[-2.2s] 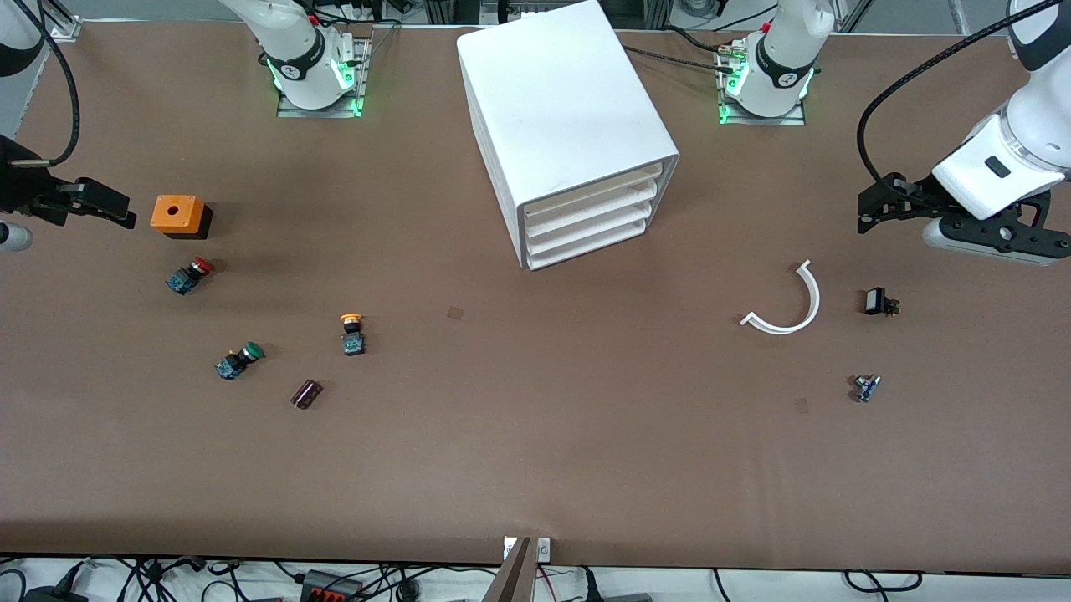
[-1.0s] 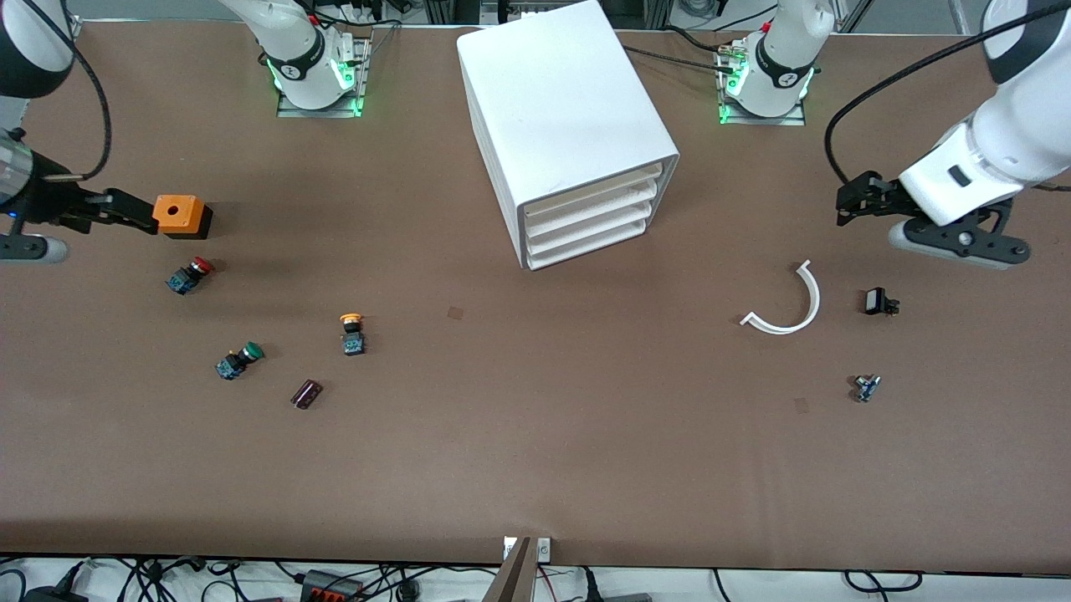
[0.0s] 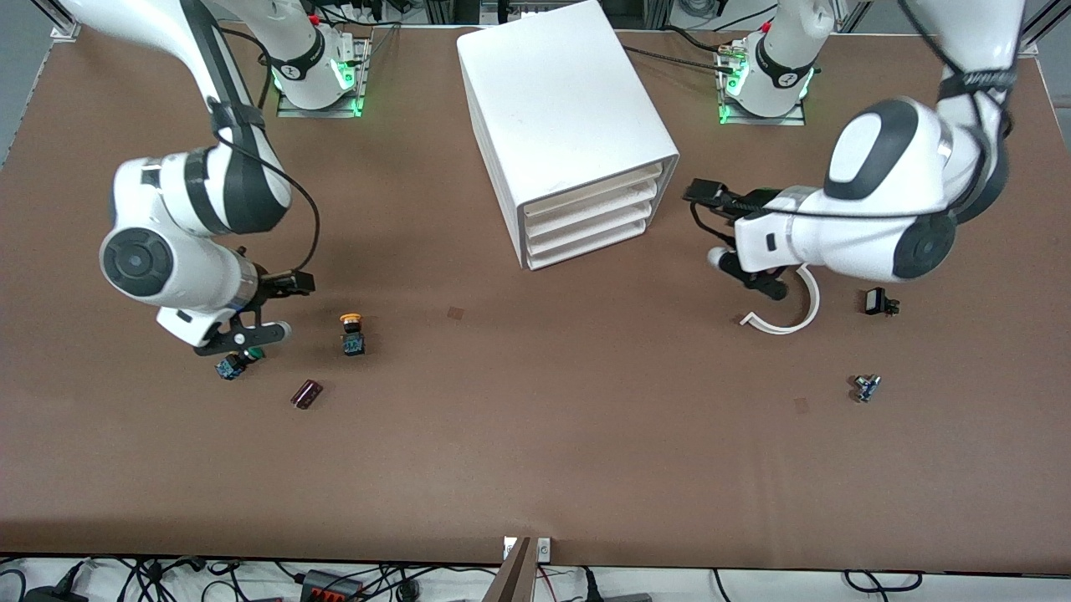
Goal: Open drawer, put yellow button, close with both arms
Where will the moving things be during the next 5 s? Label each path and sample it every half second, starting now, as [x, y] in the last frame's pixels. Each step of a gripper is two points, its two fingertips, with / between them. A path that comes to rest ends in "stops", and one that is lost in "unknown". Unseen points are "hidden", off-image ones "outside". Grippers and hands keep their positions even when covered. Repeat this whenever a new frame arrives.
yellow push button: [353, 333] [353, 333] [353, 333] [353, 334] [353, 335] [346, 336] [338, 336] hidden hidden [574, 238] [597, 235]
white cabinet drawer: [574, 130] [574, 130] [574, 130] [574, 130] [574, 130] [580, 147] [591, 173] [599, 193] [602, 202] stops
robot's left gripper: [686, 194]/[726, 219] [643, 204]/[660, 234] [637, 227]/[637, 252] [606, 199]/[603, 220] [593, 182]/[590, 197] [594, 191]/[593, 195] [613, 239]/[612, 243] [627, 264]/[626, 272] [661, 280]/[659, 292] [710, 297]/[735, 300] [757, 312]/[802, 308]
robot's right gripper: [251, 300]/[302, 290] [298, 327]/[345, 319] [325, 333]/[369, 327] [332, 337]/[375, 331] [344, 340]/[364, 337] [332, 342]/[354, 339] [339, 341]/[363, 335] [420, 316]/[445, 309] [503, 265]/[528, 258] [559, 241]/[584, 235] [587, 239]/[611, 235]

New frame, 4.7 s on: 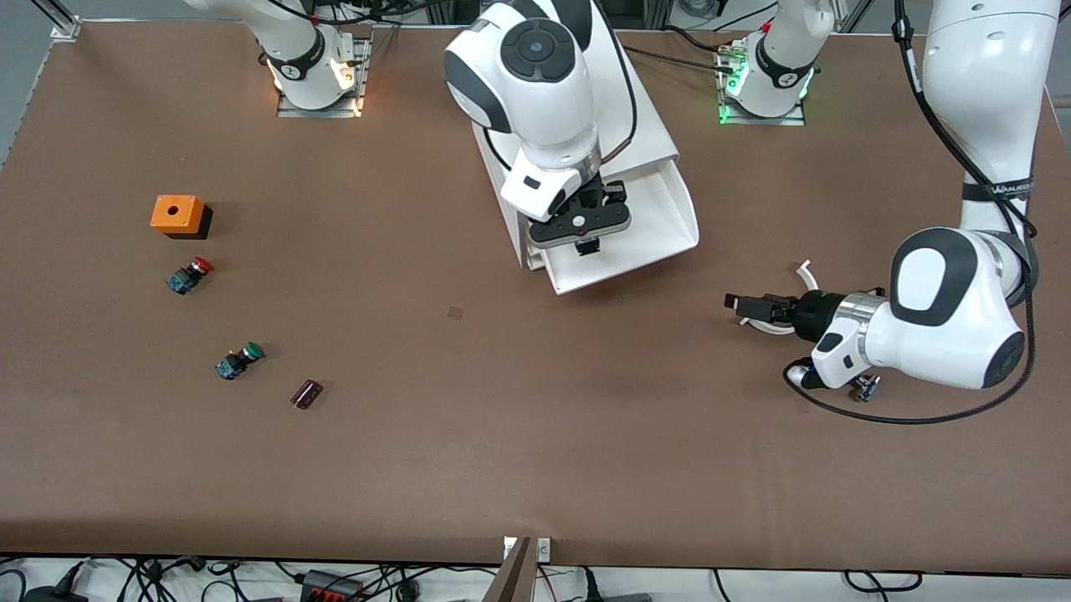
white cabinet drawer: [602, 202] [602, 202] [602, 202] [602, 202] [602, 202] [601, 199] [596, 185] [587, 163] [578, 141] [574, 130] [574, 130]
robot's left gripper: [725, 300]/[760, 300] [769, 321]/[815, 314] [776, 330]/[823, 320] [773, 329]/[820, 319] [706, 319]/[754, 303] [624, 292]/[670, 275] [601, 262]/[647, 248] [582, 237]/[628, 225] [573, 217]/[619, 207] [573, 214]/[620, 204] [647, 272]/[698, 261]
robot's right gripper: [570, 238]/[595, 232] [588, 240]/[612, 235] [589, 236]/[614, 232] [568, 237]/[621, 230] [467, 259]/[526, 262] [306, 313]/[366, 314] [164, 329]/[224, 335] [96, 306]/[162, 315] [15, 263]/[85, 270] [14, 255]/[88, 260] [31, 243]/[101, 248]

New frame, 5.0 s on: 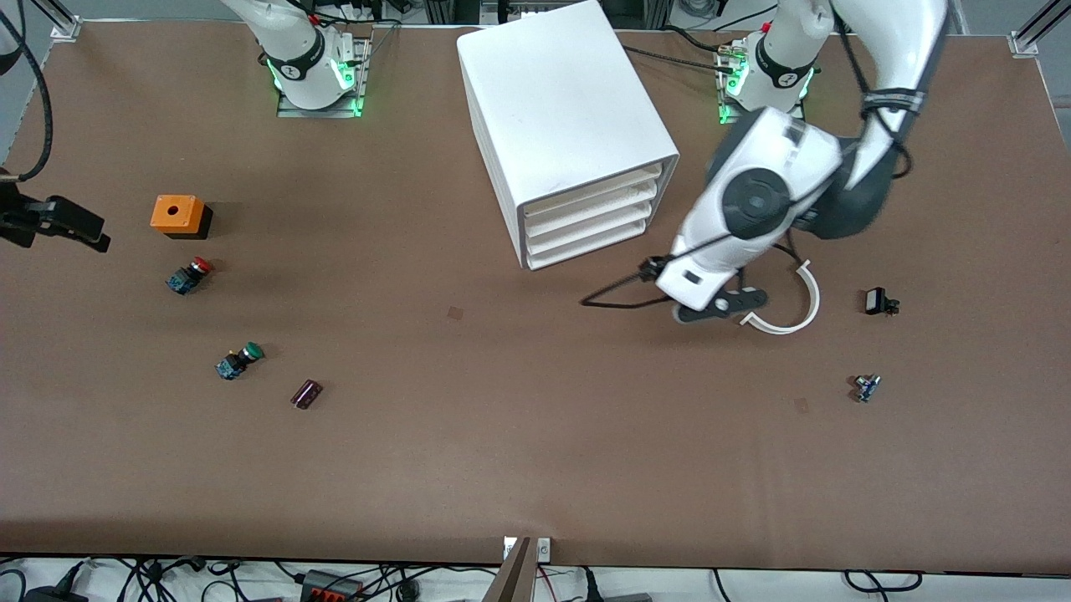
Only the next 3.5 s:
robot's left gripper: [653, 274]/[704, 263] [776, 297]/[831, 302] [851, 266]/[914, 278] [869, 221]/[935, 232] stops
robot's right gripper: [32, 241]/[103, 246] [44, 220]/[113, 225] [43, 221]/[113, 225] [44, 217]/[114, 221] [46, 217]/[115, 221] [48, 218]/[117, 221] [54, 220]/[122, 224] [57, 222]/[124, 225]

